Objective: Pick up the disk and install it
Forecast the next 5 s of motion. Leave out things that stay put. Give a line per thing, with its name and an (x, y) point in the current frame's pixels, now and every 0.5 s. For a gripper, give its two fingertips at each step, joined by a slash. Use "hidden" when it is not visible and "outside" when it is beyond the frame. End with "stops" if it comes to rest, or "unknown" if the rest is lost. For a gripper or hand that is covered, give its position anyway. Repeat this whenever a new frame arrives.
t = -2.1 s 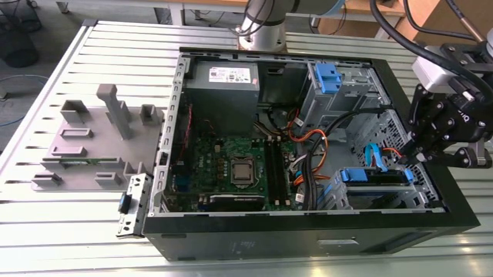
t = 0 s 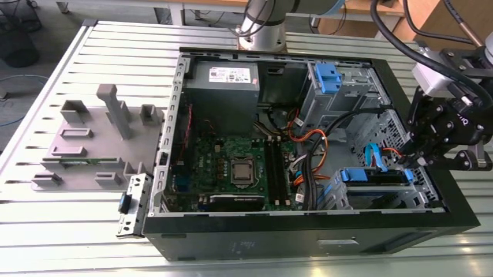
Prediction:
black robot gripper: (398, 161)/(401, 164) (398, 161)/(401, 164) (397, 162)/(400, 165) (397, 162)/(400, 165) (396, 162)/(399, 165) (396, 162)/(399, 165) (396, 162)/(398, 165) (395, 162)/(398, 165) (394, 162)/(397, 165) (391, 162)/(393, 165) (388, 162)/(390, 165)

